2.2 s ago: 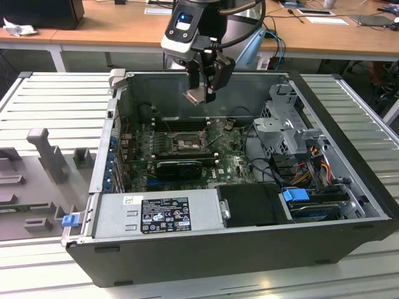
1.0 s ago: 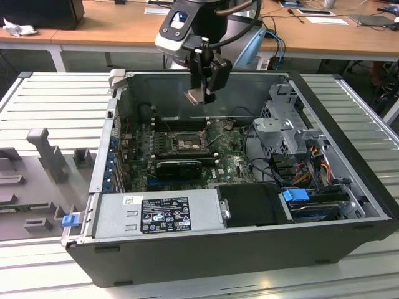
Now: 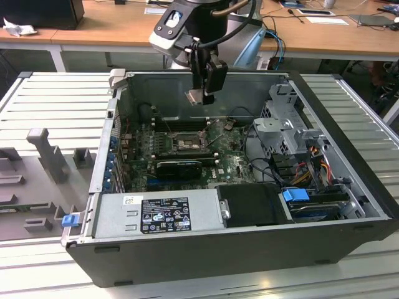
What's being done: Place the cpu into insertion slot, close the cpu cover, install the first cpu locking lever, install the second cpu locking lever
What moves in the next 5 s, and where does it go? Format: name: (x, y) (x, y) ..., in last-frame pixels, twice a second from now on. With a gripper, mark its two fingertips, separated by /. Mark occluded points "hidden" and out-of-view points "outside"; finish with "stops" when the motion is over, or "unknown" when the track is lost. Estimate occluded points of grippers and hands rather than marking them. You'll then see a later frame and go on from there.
silver cpu chip: (199, 97) (200, 97) (200, 97) (200, 98) (201, 98) (201, 99) (200, 100) (200, 102) (199, 105) (198, 108) (198, 110)
gripper: (207, 104)/(199, 91) (207, 105)/(199, 92) (207, 105)/(199, 92) (206, 106)/(200, 93) (206, 106)/(201, 93) (205, 107)/(202, 94) (204, 109)/(201, 95) (203, 110)/(201, 97) (203, 113)/(200, 100) (202, 116)/(200, 103) (201, 120)/(199, 107)

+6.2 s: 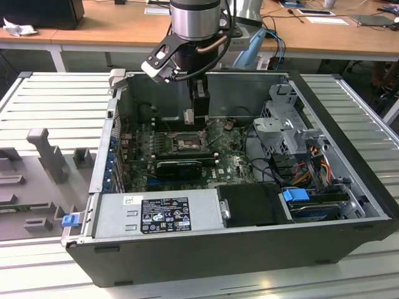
silver cpu chip: (196, 116) (195, 118) (195, 120) (195, 121) (195, 122) (195, 123) (194, 126) (193, 129) (193, 131) (192, 133) (191, 134)
gripper: (199, 125)/(197, 111) (199, 126)/(197, 112) (199, 128)/(196, 114) (198, 129)/(196, 116) (198, 131)/(196, 117) (198, 132)/(195, 119) (197, 135)/(195, 122) (196, 138)/(195, 125) (196, 139)/(195, 126) (195, 142)/(194, 128) (194, 144)/(193, 131)

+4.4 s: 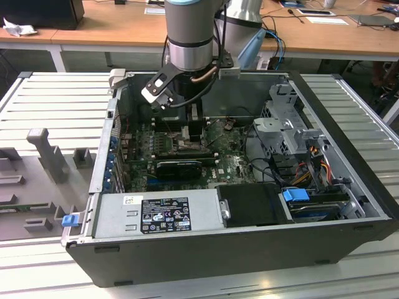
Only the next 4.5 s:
silver cpu chip: (192, 133) (191, 134) (191, 136) (190, 137) (189, 139) stops
gripper: (195, 141)/(194, 128) (194, 143)/(193, 130) (194, 144)/(193, 131) (193, 145)/(192, 132) (191, 146)/(190, 134) stops

